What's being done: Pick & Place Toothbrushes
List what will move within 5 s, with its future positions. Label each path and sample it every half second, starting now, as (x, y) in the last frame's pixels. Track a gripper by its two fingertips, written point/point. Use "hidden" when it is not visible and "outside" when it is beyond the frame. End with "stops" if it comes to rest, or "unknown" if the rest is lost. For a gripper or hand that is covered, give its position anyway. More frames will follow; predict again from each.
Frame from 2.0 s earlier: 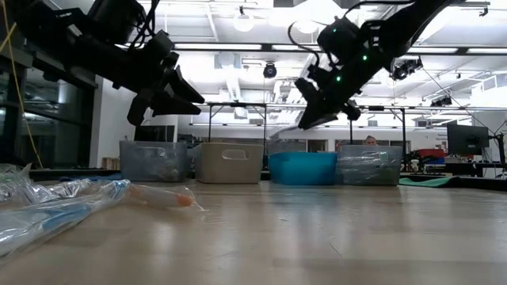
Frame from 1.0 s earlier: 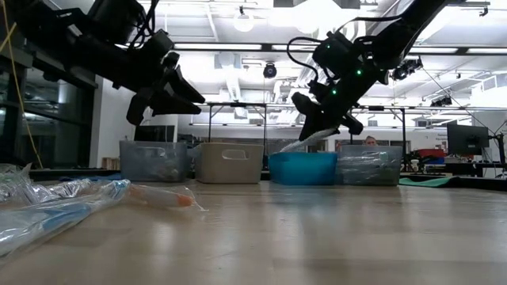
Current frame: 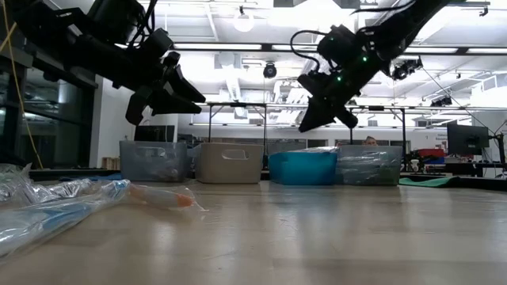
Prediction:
robot's right gripper: (300, 131)/(300, 131) (311, 133)/(311, 133) (313, 151)/(313, 151) (303, 157)/(303, 157) (312, 149)/(312, 149) (310, 153)/(310, 153) (304, 156)/(304, 156) (306, 139)/(306, 139) (313, 119)/(313, 119) (339, 125)/(339, 125) (356, 126)/(356, 126)

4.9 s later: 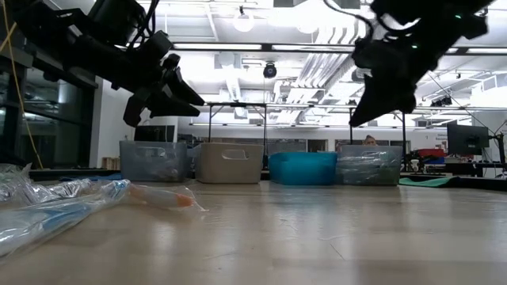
robot's left gripper: (202, 103)/(198, 112) (200, 106)/(196, 115) (182, 106)/(174, 111) (112, 128)/(104, 127) (32, 127)/(17, 123) outside outside outside outside outside (58, 129)/(57, 129)
robot's right gripper: (352, 126)/(352, 126) (359, 129)/(359, 129) (358, 115)/(356, 122) (360, 114)/(357, 123) (360, 115)/(357, 123) (363, 113)/(358, 122) (358, 105)/(353, 115) stops

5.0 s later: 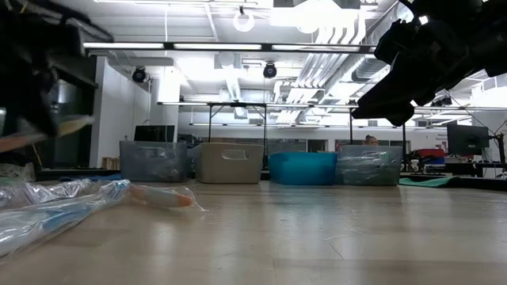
wrapped orange toothbrush: (38, 135) (111, 101) (155, 98) (156, 130) (158, 150) (158, 154) hidden hidden hidden hidden hidden
robot's left gripper: (58, 129)/(57, 129) (146, 88)/(146, 88) (169, 97)/(169, 97) (172, 130)/(171, 130) (171, 148)/(171, 148) (171, 151)/(167, 152) (176, 144)/(166, 148) (165, 132)/(156, 133) (152, 128)/(152, 128) (139, 114)/(139, 114) (151, 120)/(128, 124)
robot's right gripper: (358, 106)/(354, 116) (358, 106)/(354, 116) (358, 106)/(354, 116) (358, 106)/(354, 116) (358, 106)/(354, 116) (356, 106)/(353, 116) (356, 106)/(353, 116) (359, 111)/(355, 121) (362, 111)/(358, 121) (363, 110)/(359, 121) (373, 106)/(367, 118)

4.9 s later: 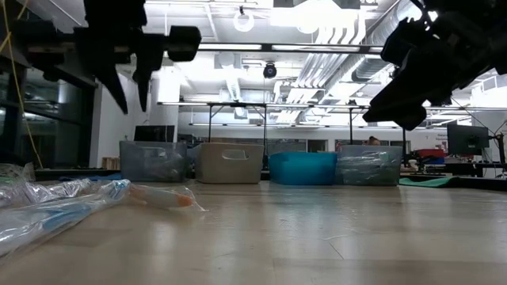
wrapped orange toothbrush: (151, 195) (151, 195) (151, 195) (152, 166) (157, 137) (162, 119) (166, 122) (171, 128) (171, 140) (168, 147) (167, 147)
wrapped blue toothbrush: (62, 215) (62, 215) (62, 215) (49, 219) (41, 222) stops
robot's left gripper: (143, 111)/(129, 112) (143, 173)/(111, 176) (134, 196)/(106, 199) (125, 188)/(121, 188) (147, 134)/(145, 134) (154, 118)/(152, 118) (158, 118)/(157, 118) (160, 119)/(159, 119) (154, 133)/(153, 133) (156, 139)/(155, 139) (162, 138)/(154, 140)

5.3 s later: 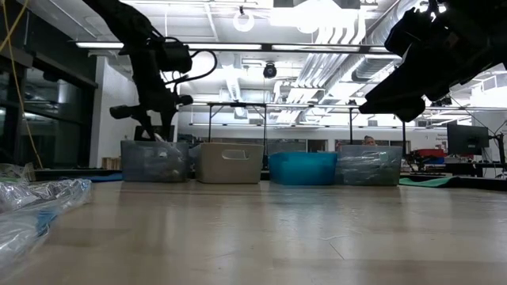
wrapped green toothbrush: (8, 176) (8, 176) (8, 176) (8, 176) (8, 176) (8, 176) (8, 176) (8, 176) (8, 176) (11, 168) (29, 132)
robot's left gripper: (164, 136)/(153, 138) (167, 136)/(155, 139) (167, 134)/(158, 137) (150, 136)/(150, 136) (148, 118)/(148, 118) (99, 105)/(99, 105) (15, 84)/(1, 81) outside outside outside outside

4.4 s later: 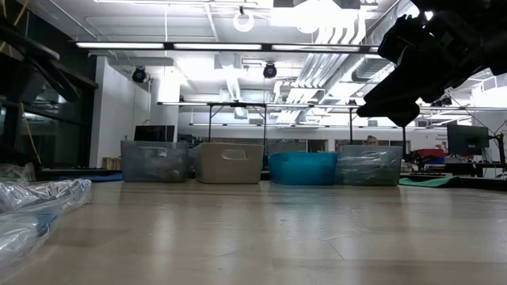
wrapped green toothbrush: (8, 176) (26, 139) (43, 102) (95, 77) (199, 71) (257, 48) (290, 34) (291, 34) (289, 36) (320, 58) (346, 84)
robot's left gripper: outside outside outside (115, 88)/(114, 88) (212, 78)/(212, 79) (267, 40)/(267, 41) (292, 25)/(292, 25) (293, 25)/(293, 25) (293, 26)/(292, 27) (275, 26)/(272, 28) (243, 36)/(240, 39)
robot's right gripper: (365, 102)/(359, 114) (365, 102)/(359, 114) (365, 102)/(359, 114) (363, 103)/(357, 114) (362, 103)/(357, 114) (347, 76)/(345, 86) (330, 48)/(331, 55) (288, 59)/(293, 59) (285, 55)/(286, 55) (309, 74)/(309, 74) (348, 89)/(349, 89)

